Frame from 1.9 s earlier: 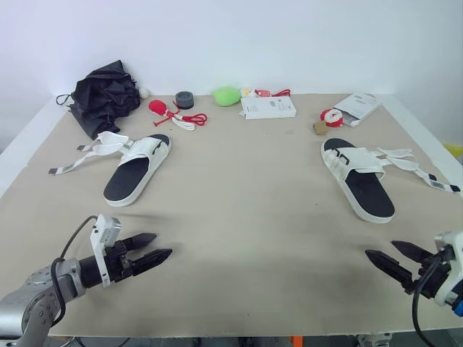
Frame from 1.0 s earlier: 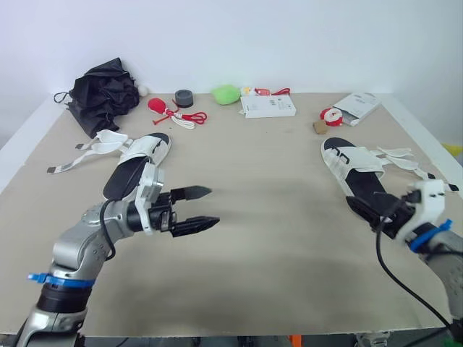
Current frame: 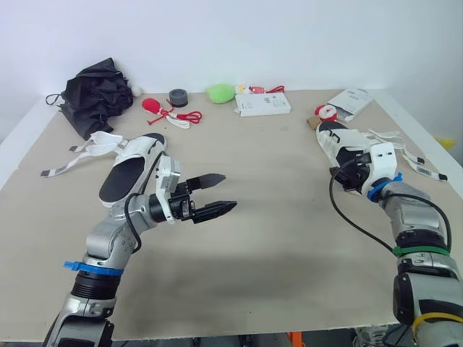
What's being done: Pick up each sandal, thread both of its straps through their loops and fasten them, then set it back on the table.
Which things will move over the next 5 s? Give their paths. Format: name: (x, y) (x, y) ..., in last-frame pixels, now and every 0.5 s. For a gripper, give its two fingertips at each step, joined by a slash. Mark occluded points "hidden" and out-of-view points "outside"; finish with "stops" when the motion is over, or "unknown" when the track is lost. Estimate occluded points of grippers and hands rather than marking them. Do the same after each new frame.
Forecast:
white sandal with black footbed: (347, 158) (351, 162) (349, 163) (352, 164) (351, 163) (349, 163) (347, 162) (344, 162) (313, 179) (275, 213) (257, 225)
left gripper: (226, 176)/(238, 202) (224, 173)/(236, 197) (224, 168)/(237, 187) (222, 163)/(236, 180) (221, 163)/(234, 177) (219, 159)/(233, 174) (215, 151)/(231, 169) (213, 148)/(230, 168) (203, 148)/(219, 166) (198, 162)/(208, 185) (201, 176)/(204, 205)
right gripper: (330, 169)/(344, 150) (339, 200)/(364, 190) (327, 177)/(343, 156) (314, 170)/(339, 157) (320, 169)/(343, 156) (325, 167)/(346, 154) (327, 163)/(345, 151) (326, 163)/(341, 152) (303, 184)/(313, 175) (277, 225)/(283, 218) (264, 239)/(269, 235)

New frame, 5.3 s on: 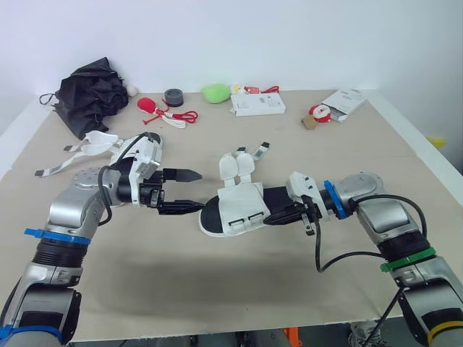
left gripper: (203, 176)/(205, 205) (204, 200)/(204, 204) (217, 206)/(217, 210) (213, 208)/(213, 212) (209, 211)/(209, 214) (222, 215)/(222, 218) stops
right gripper: (263, 221)/(267, 218) (262, 227)/(266, 223) (260, 226)/(264, 222) (259, 225)/(263, 221) (258, 224)/(263, 221) (261, 224)/(265, 220) (261, 224)/(265, 220) (275, 187)/(282, 180) (273, 166)/(281, 158) (248, 174)/(256, 172) (236, 166)/(246, 166)

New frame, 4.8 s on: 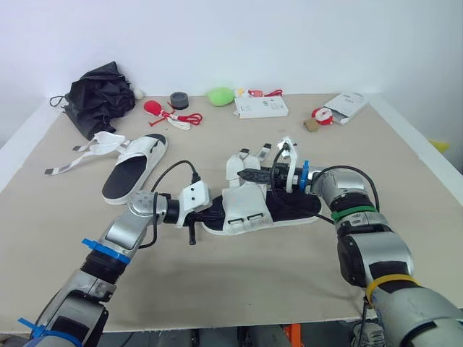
white sandal with black footbed: (261, 210) (258, 209) (257, 209) (257, 209) (258, 209) (259, 209) (262, 207) (262, 202) (272, 210) (275, 211) (276, 212)
left gripper: (225, 215)/(225, 218) (223, 215)/(223, 218) (222, 215)/(222, 218) (222, 215)/(222, 218) (223, 215)/(223, 218) (224, 215)/(224, 218) (228, 214)/(228, 218) (231, 213)/(231, 216) (236, 212)/(236, 215) stops
right gripper: (237, 173)/(246, 173) (233, 155)/(246, 156) (237, 146)/(246, 147) (243, 143)/(246, 145) (241, 145)/(245, 141) (245, 173)/(246, 168) (248, 173)/(250, 170) (259, 168)/(262, 166) (256, 177)/(261, 181) (262, 175)/(267, 182) (269, 171)/(271, 191)

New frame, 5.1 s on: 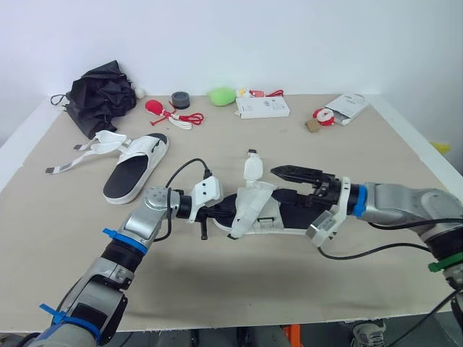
right gripper: (270, 171)/(271, 194) (311, 164)/(297, 190) (253, 248)/(271, 232) (238, 243)/(256, 232) (224, 244)/(242, 233) (218, 240)/(236, 231) (224, 229)/(230, 224) (232, 226)/(235, 223) (249, 215)/(253, 212) (263, 198)/(267, 195) (267, 199)/(271, 197)

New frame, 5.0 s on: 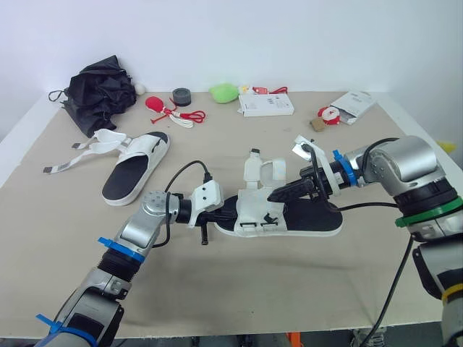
right gripper: (267, 199)/(271, 197) (260, 186)/(264, 184) (262, 191)/(266, 189) (261, 190)/(266, 188) (259, 189)/(263, 186) (259, 188)/(264, 186) (260, 188)/(264, 186) (257, 192)/(261, 190) (260, 207)/(264, 205) (260, 207)/(264, 205) (261, 202)/(265, 199)

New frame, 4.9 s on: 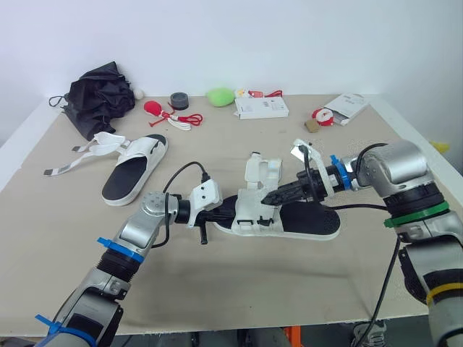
right gripper: (260, 202)/(265, 200) (263, 201)/(267, 199) (261, 220)/(265, 218) (278, 228)/(282, 218) (277, 247)/(283, 231) (271, 257)/(278, 241) (269, 256)/(275, 241) (262, 251)/(268, 241) (255, 244)/(258, 241) (255, 267)/(258, 265) (245, 194)/(249, 192)

